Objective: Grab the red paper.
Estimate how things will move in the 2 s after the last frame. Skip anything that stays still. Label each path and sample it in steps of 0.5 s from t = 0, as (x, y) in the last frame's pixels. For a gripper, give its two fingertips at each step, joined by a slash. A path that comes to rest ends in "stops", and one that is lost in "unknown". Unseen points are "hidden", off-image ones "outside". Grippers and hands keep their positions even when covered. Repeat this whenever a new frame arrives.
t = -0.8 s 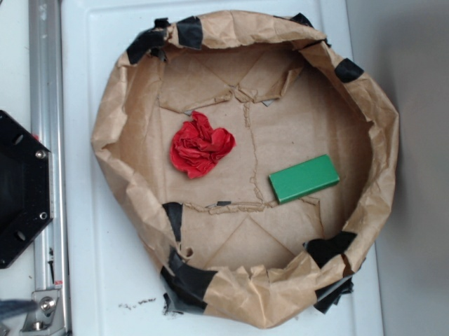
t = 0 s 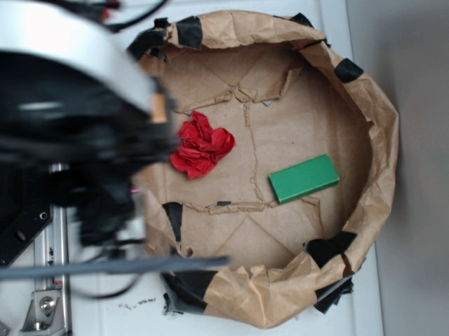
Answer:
crumpled red paper: (201, 146) (201, 146) (201, 146) (195, 148) (190, 150)
robot's right gripper: (124, 117)/(124, 212) (222, 111)/(223, 186) (217, 112)/(216, 182) (231, 127)/(224, 182) (241, 134)/(240, 169)

